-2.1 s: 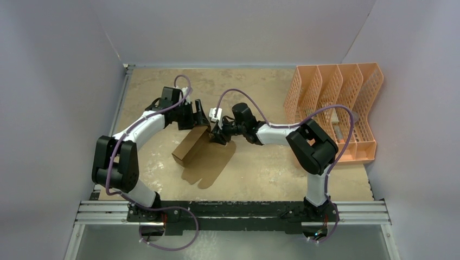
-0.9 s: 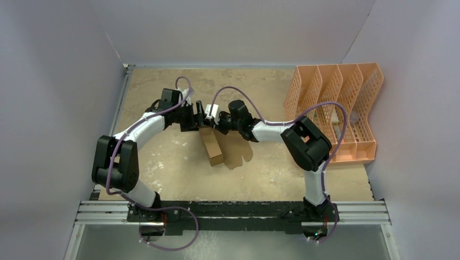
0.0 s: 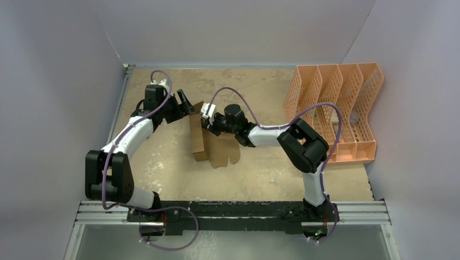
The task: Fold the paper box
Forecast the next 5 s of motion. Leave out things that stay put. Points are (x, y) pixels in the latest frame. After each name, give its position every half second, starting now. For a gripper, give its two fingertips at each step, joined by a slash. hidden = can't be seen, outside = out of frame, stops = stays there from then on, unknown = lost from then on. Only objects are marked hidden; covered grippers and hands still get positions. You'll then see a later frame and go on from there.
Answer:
brown cardboard box: (213, 139) (214, 139) (218, 144) (221, 149) (223, 153) (223, 153) (223, 152) (224, 150) stops
robot's left gripper: (182, 116)/(196, 110) (183, 113)/(196, 106) (202, 108)/(213, 104) (221, 114)/(231, 113) (201, 116)/(214, 115) (198, 134)/(213, 135) (201, 141)/(216, 144) (202, 141)/(213, 143) (201, 139)/(211, 141) (201, 138)/(213, 141) (185, 122)/(201, 121)
robot's right gripper: (203, 125)/(203, 125) (218, 113)/(221, 108) (221, 126)/(226, 118) (233, 129)/(241, 116) (231, 119)/(239, 106) (226, 119)/(230, 110) (227, 116)/(228, 115) (230, 117)/(230, 117) (228, 127)/(228, 127) (222, 130)/(222, 130) (221, 129)/(221, 129)

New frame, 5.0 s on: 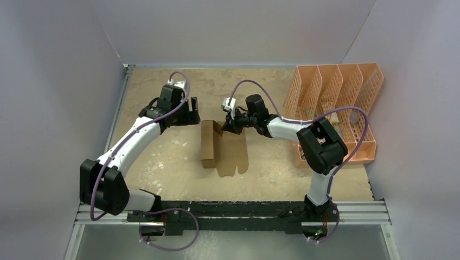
brown cardboard box: (224, 149) (224, 149) (222, 150) (222, 149) (222, 148) (222, 148) (222, 148) (221, 147) (215, 151) stops
robot's left gripper: (184, 121)/(200, 120) (197, 124)/(212, 121) (205, 126)/(217, 124) (202, 122)/(214, 120) (197, 126)/(210, 124) (195, 133)/(210, 134) (194, 135)/(210, 137) (196, 136)/(211, 138) (195, 135)/(208, 137) stops
robot's right gripper: (221, 129)/(221, 129) (221, 130)/(222, 129) (219, 132)/(220, 130) (220, 134)/(220, 132) (227, 124)/(229, 118) (222, 111)/(224, 102) (219, 111)/(220, 106) (219, 110)/(219, 110) (223, 115)/(223, 115) (221, 122)/(221, 122) (216, 123)/(216, 123)

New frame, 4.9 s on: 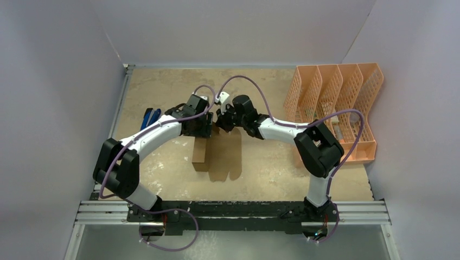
brown cardboard box: (218, 152) (214, 151) (213, 153) (213, 155) (213, 157) (214, 158) (216, 158) (223, 155) (229, 151) (229, 148) (221, 152)
robot's left gripper: (196, 134)/(209, 135) (183, 125)/(200, 121) (191, 128)/(205, 122) (194, 133)/(206, 128) (194, 132)/(206, 127) (196, 131)/(207, 125) (199, 130)/(210, 126) (202, 131)/(212, 127) (203, 130)/(213, 127) (203, 128)/(213, 125) (204, 124)/(214, 123)
robot's right gripper: (216, 124)/(216, 124) (216, 123)/(216, 123) (216, 125)/(216, 125) (215, 128)/(215, 128) (212, 134)/(212, 134) (206, 139)/(207, 138) (207, 141)/(208, 138) (213, 132)/(213, 132) (213, 128)/(214, 124) (210, 128)/(213, 121) (203, 131)/(206, 126)

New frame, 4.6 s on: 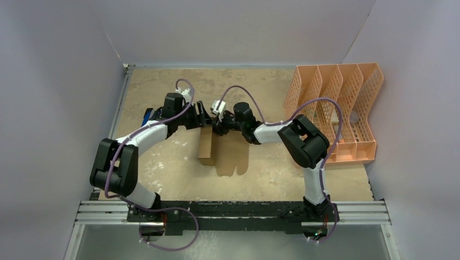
brown cardboard box: (224, 149) (220, 153) (216, 157) (213, 160) (213, 159) (213, 157) (214, 156) (218, 155) stops
robot's left gripper: (204, 124)/(214, 122) (203, 125)/(214, 123) (202, 126)/(212, 124) (206, 128)/(215, 124) (206, 129)/(214, 124) (205, 129)/(213, 124) (204, 132)/(212, 126) (203, 132)/(212, 127) (190, 124)/(203, 120) (193, 126)/(210, 127) (196, 132)/(212, 135)
robot's right gripper: (208, 128)/(211, 122) (204, 131)/(206, 126) (207, 134)/(207, 134) (209, 132)/(209, 132) (212, 129)/(213, 129) (213, 130)/(214, 129) (216, 130)/(220, 128) (219, 130)/(227, 125) (221, 131)/(230, 124) (238, 128)/(256, 122) (241, 138)/(258, 135)

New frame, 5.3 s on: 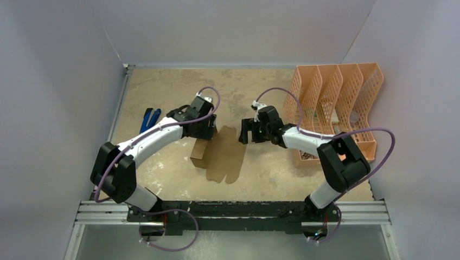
brown cardboard box: (218, 153) (211, 147) (208, 139) (209, 137) (215, 122) (227, 123) (224, 122) (226, 122) stops
robot's left gripper: (194, 134)/(209, 136) (187, 137)/(199, 135) (183, 139)/(192, 133) (186, 139)/(194, 133) (184, 137)/(194, 130) (178, 143)/(191, 137) (176, 132)/(189, 126) (175, 125)/(188, 120) (179, 102)/(193, 100) (187, 98)/(199, 103) (200, 103)/(207, 109)
robot's right gripper: (240, 139)/(255, 137) (237, 137)/(251, 136) (230, 136)/(241, 136) (226, 130)/(226, 130) (231, 109)/(231, 109) (233, 107)/(233, 107) (226, 103)/(226, 103) (227, 110)/(228, 102) (251, 103)/(265, 86) (258, 126)/(270, 115) (252, 121)/(260, 112)

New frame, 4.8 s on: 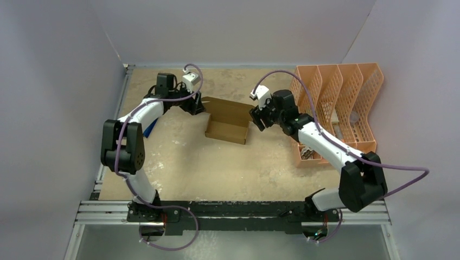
brown cardboard box: (228, 120) (229, 119) (231, 117) (231, 116) (227, 118) (226, 119) (226, 120) (227, 126) (227, 128) (227, 131) (224, 134)
robot's left gripper: (197, 103)/(206, 109) (204, 102)/(208, 106) (209, 105)/(210, 106) (210, 110)/(211, 110) (207, 112)/(208, 112) (205, 115)/(206, 114) (204, 119)/(206, 118) (205, 124)/(207, 124) (207, 128)/(210, 127) (207, 134)/(210, 133) (201, 140)/(206, 139)
robot's right gripper: (254, 121)/(263, 111) (252, 117)/(256, 111) (253, 112)/(253, 112) (254, 107)/(254, 107) (248, 109)/(248, 109) (246, 107)/(247, 107) (245, 107)/(245, 107) (246, 113)/(247, 113) (246, 121)/(247, 121) (246, 126)/(248, 125) (238, 129)/(254, 126)

